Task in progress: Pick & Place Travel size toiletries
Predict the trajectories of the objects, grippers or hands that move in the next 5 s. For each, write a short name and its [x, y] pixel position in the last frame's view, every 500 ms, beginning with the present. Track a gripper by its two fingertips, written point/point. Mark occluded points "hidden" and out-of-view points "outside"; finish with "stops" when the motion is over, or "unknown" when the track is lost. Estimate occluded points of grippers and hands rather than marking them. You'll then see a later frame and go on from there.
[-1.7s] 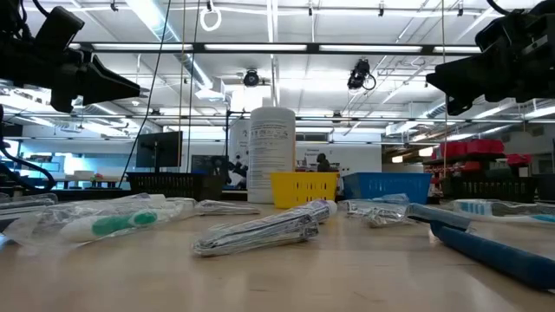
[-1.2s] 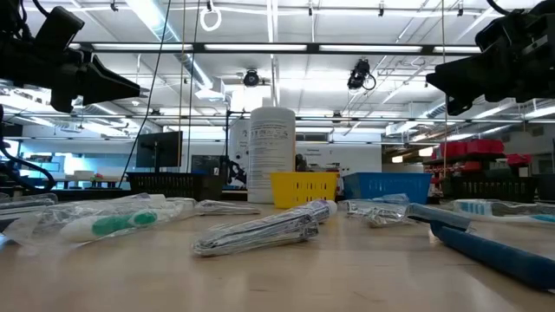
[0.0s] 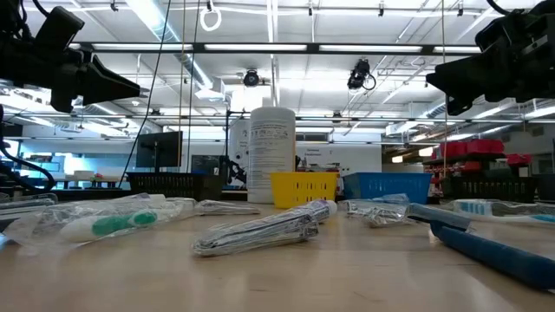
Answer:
robot's left gripper: [141, 88]/[141, 93] [141, 88]/[141, 92] [141, 87]/[140, 93] [141, 86]/[140, 94] [137, 74]/[130, 74] [116, 53]/[101, 48] [135, 18]/[129, 11] outside [183, 66]/[184, 57] [176, 121]/[176, 113] [157, 187]/[159, 180]
robot's right gripper: [434, 72]/[426, 79] [434, 72]/[426, 79] [434, 72]/[426, 79] [434, 74]/[426, 82] [434, 70]/[426, 78] [417, 85]/[415, 91] [409, 82]/[410, 89] [398, 69]/[397, 77] [374, 77]/[373, 84] [359, 103]/[359, 109] [359, 102]/[358, 108]

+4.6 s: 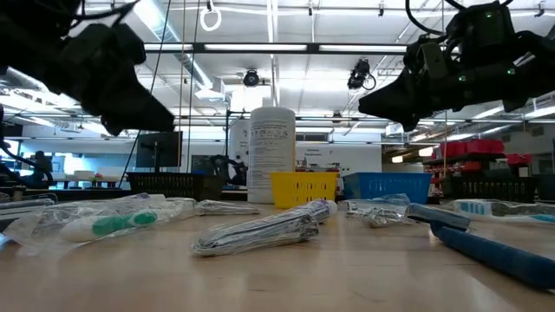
small white tube: [128, 202] [128, 202] [122, 202] [118, 199] [140, 182] [180, 151] [186, 148] [179, 153] hidden hidden hidden
robot's left gripper: [174, 133]/[173, 124] [157, 189]/[159, 183] [138, 206]/[140, 201] [130, 211]/[131, 209] [169, 177]/[172, 175] [220, 135]/[224, 134] [201, 151]/[202, 153] [200, 153]/[199, 155] [199, 182]/[197, 185] [193, 199]/[191, 203] [194, 198]/[192, 202]

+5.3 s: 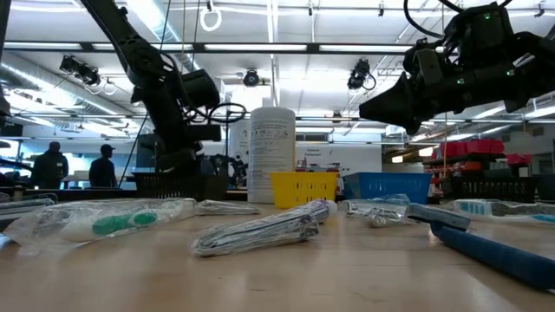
wrapped nail clipper: [227, 208] [227, 208] [227, 208] [227, 208] [227, 208] [227, 208] [227, 208] [227, 208] [227, 208] [229, 208] [241, 201]
robot's left gripper: [203, 191]/[201, 195] [221, 170]/[220, 173] [246, 151]/[251, 147] [244, 142]/[249, 136] [222, 165]/[229, 162] [227, 172]/[234, 167] [227, 184]/[233, 182] [225, 211]/[230, 212] [226, 215]/[229, 217] [230, 214]/[232, 215] [248, 203]/[249, 204]
robot's right gripper: [359, 109]/[360, 115] [359, 109]/[360, 115] [359, 109]/[360, 115] [359, 109]/[360, 115] [361, 115]/[361, 120] [361, 115]/[361, 120] [362, 119]/[362, 124] [362, 126]/[363, 130] stops

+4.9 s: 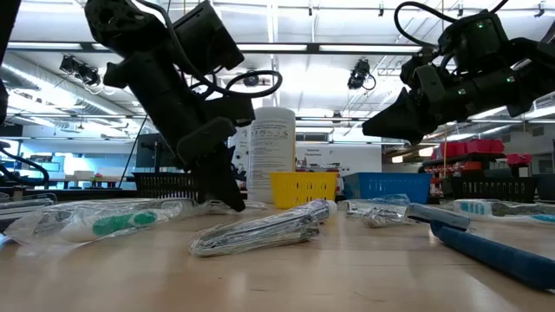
wrapped nail clipper: [234, 206] [292, 155] [309, 140] [308, 156] [307, 168] hidden hidden hidden hidden hidden hidden
yellow basket: [304, 190] [304, 190] [304, 190] [304, 190] [302, 189] [295, 187] [289, 185] [289, 187] stops
robot's left gripper: [239, 209]/[241, 210] [293, 160]/[295, 160] [312, 139]/[313, 139] [311, 169]/[312, 170] [309, 177]/[309, 179] [291, 191]/[292, 193] [292, 190]/[292, 193] [292, 190]/[292, 193] [291, 190]/[292, 193] [292, 185]/[294, 194] [302, 138]/[304, 145]

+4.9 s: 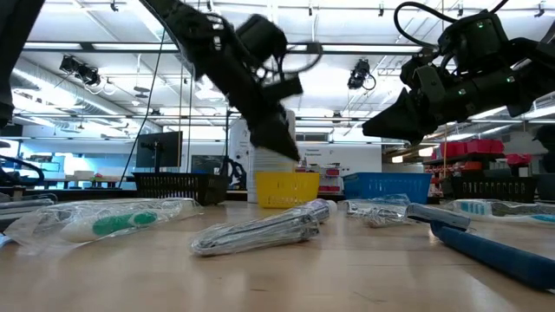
wrapped blue and white toothbrush: [506, 212] [506, 212] [506, 212] [506, 212] [505, 212] [504, 211] [494, 205] [450, 175] [407, 146] [395, 159] [397, 159]
robot's left gripper: [298, 150]/[300, 158] [297, 129]/[300, 129] [273, 147]/[277, 146] [273, 147]/[277, 146] [274, 147]/[277, 146] [275, 146]/[278, 146] stops
robot's right gripper: [363, 128]/[363, 132] [362, 127]/[363, 132] [360, 112]/[359, 118] [421, 137]/[419, 145] [481, 155]/[479, 162] [509, 196]/[508, 199] [507, 219]/[506, 218] [488, 193]/[488, 193] [378, 122]/[378, 122] [373, 156]/[375, 157] [371, 156]/[374, 158]

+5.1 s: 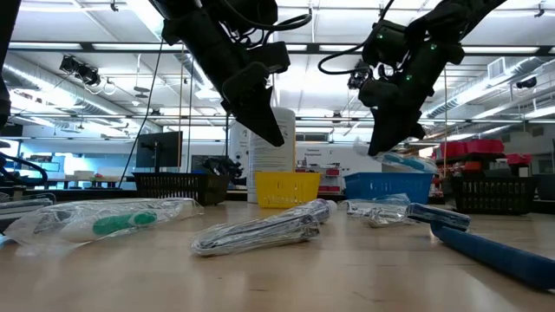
wrapped blue and white toothbrush: [397, 159] [403, 161] [405, 161] [409, 171] stops
robot's left gripper: [278, 144]/[281, 144] [278, 144]/[281, 144] [281, 142]/[285, 141] [282, 141]/[286, 140] [282, 142]/[286, 140] [282, 142]/[286, 140] [282, 141]/[286, 141] [313, 111]/[316, 112] [320, 103]/[323, 104] stops
robot's right gripper: [371, 155]/[374, 157] [377, 159]/[379, 160] [378, 158]/[379, 160] [377, 169]/[381, 170] [408, 137]/[406, 149] outside outside outside [553, 137]/[550, 157] [445, 166]/[433, 173] [434, 186]/[409, 194]

